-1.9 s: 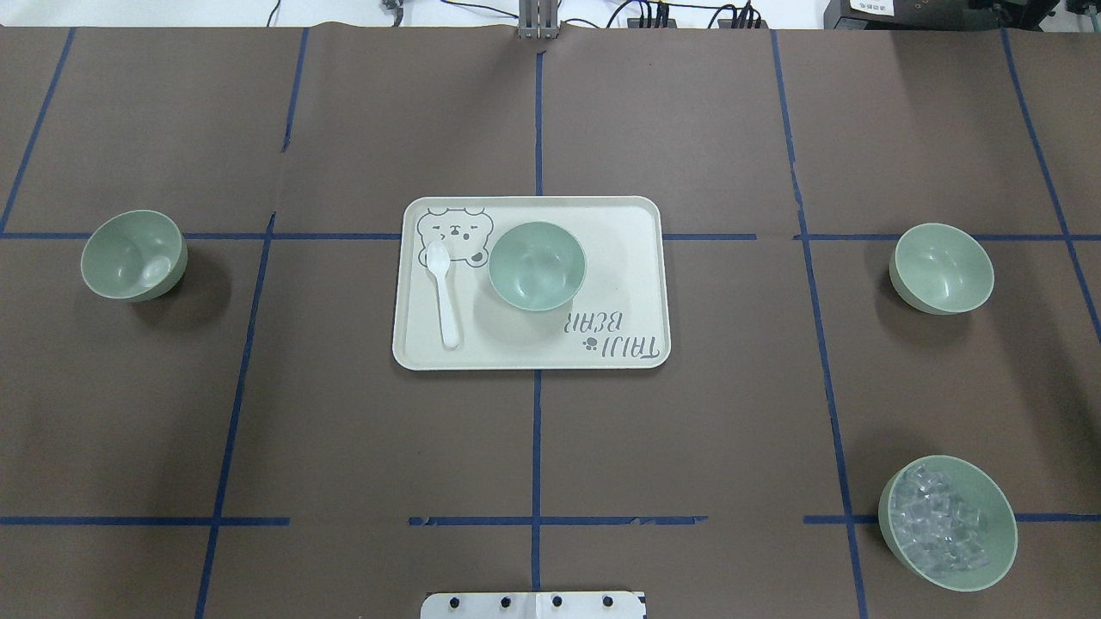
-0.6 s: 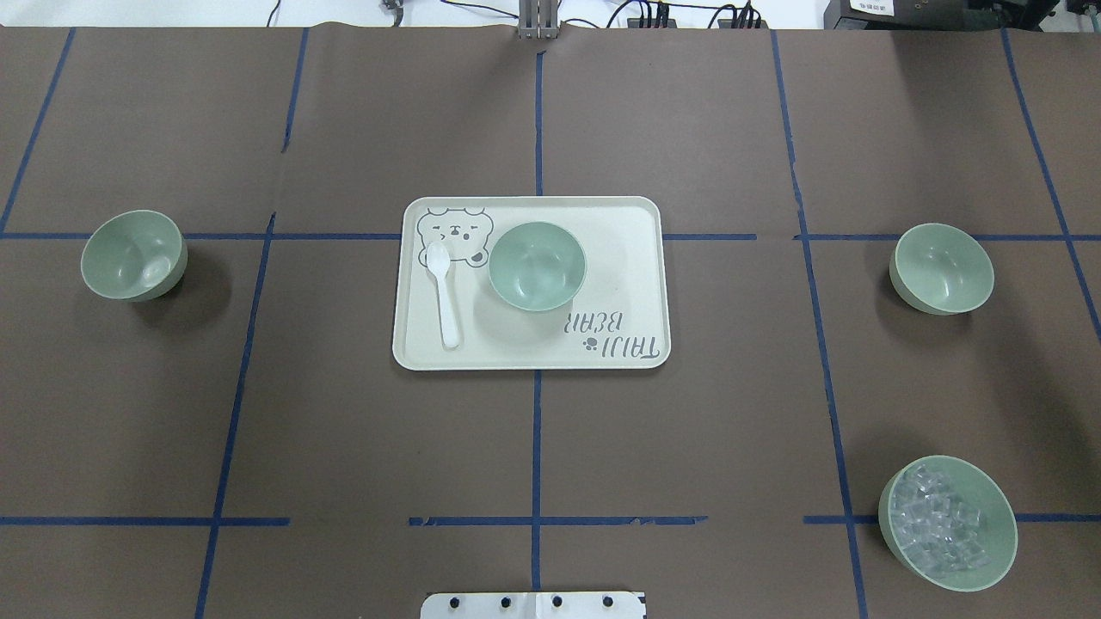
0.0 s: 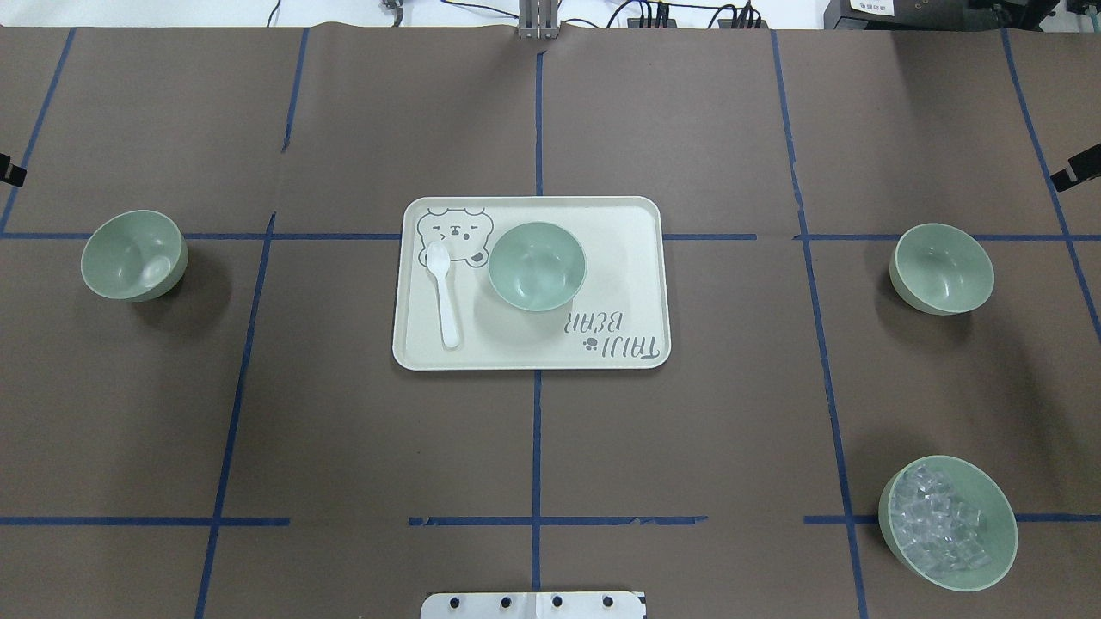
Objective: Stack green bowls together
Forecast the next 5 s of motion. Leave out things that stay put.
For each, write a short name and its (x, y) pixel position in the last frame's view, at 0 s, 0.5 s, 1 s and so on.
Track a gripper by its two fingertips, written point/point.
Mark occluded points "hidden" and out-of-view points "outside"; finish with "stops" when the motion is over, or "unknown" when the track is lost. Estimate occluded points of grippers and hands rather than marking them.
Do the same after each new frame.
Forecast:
empty green bowl: (134, 254) (134, 254) (134, 254) (158, 236) (204, 200) (371, 201) (528, 212) (534, 234) (540, 256) stops
robot's left gripper: outside/(18, 177) (14, 217)/(77, 226) (64, 248)/(113, 252) (96, 250)/(104, 251) (147, 205)/(149, 206) (348, 171)/(351, 171) (481, 227)/(483, 226) (494, 254)/(496, 254) (494, 264)/(496, 264) (487, 258)/(491, 257) (377, 201)/(429, 200)

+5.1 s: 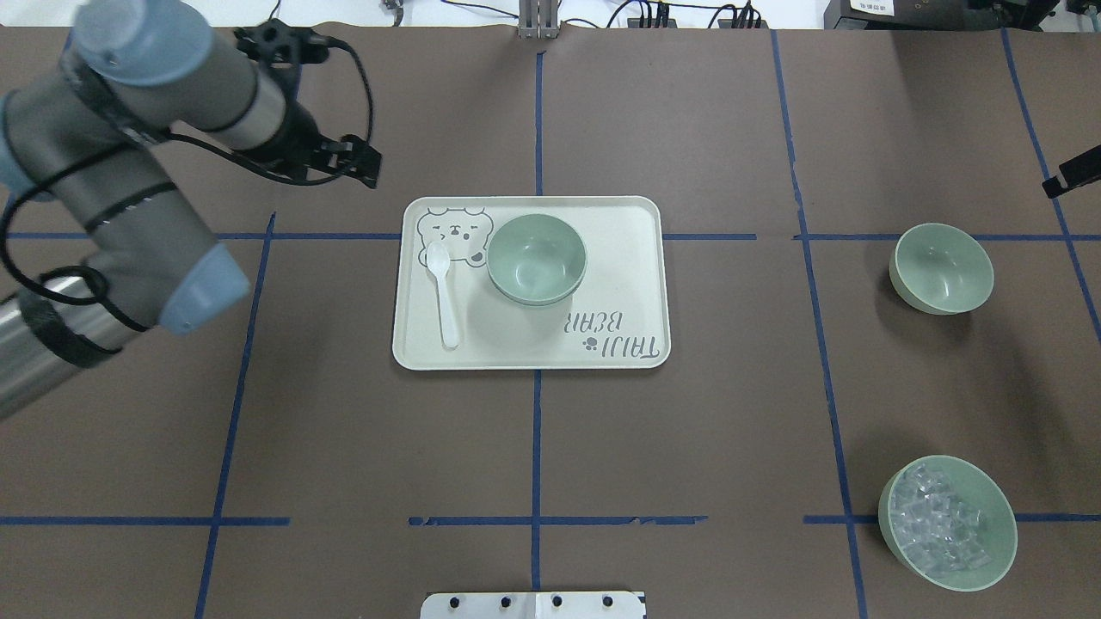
empty green bowl: (941, 268) (941, 268) (941, 268) (941, 268) (936, 268) (902, 253) (771, 224) (590, 221) (542, 243) (539, 258) (540, 257)
robot's left gripper: (312, 177)/(371, 182) outside/(27, 135) outside outside outside outside outside stops
robot's right gripper: (1042, 191)/(1099, 177) (1029, 199)/(1087, 186) (1009, 211)/(1067, 198) (963, 232)/(1018, 220) (948, 257)/(989, 247) (945, 249)/(948, 248) (795, 208)/(797, 208) (619, 220)/(622, 220) (591, 245)/(593, 245) (588, 259)/(590, 259) (586, 264)/(589, 264)

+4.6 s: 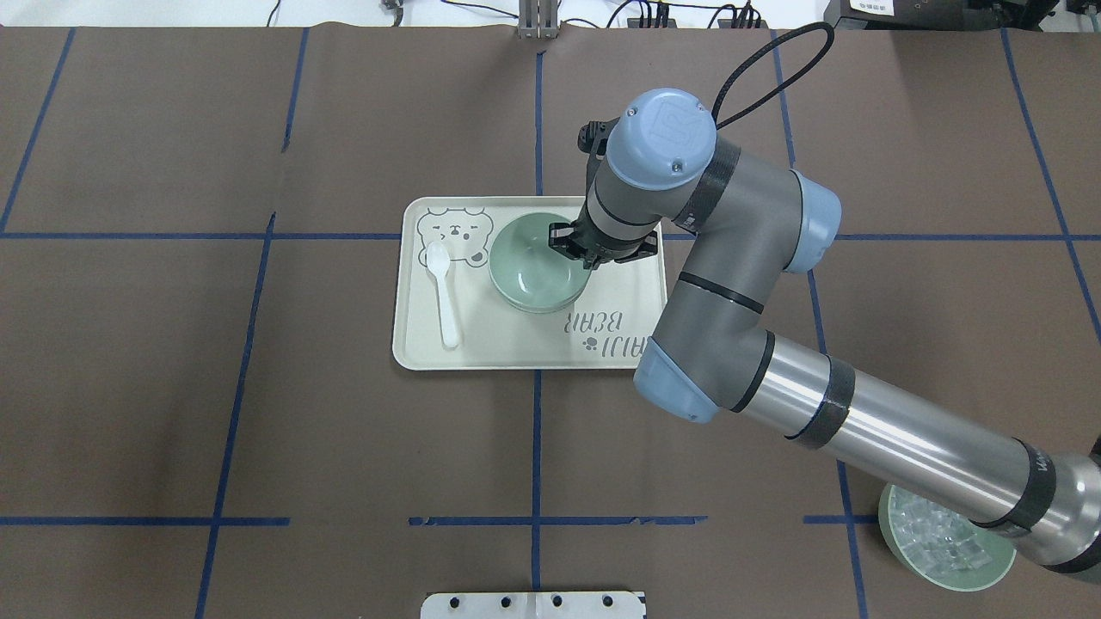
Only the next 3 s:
robot's right gripper: (587, 261)/(589, 261) (587, 263)/(590, 263) (580, 255)/(599, 256) (627, 187)/(692, 192) (888, 123)/(951, 109) outside outside

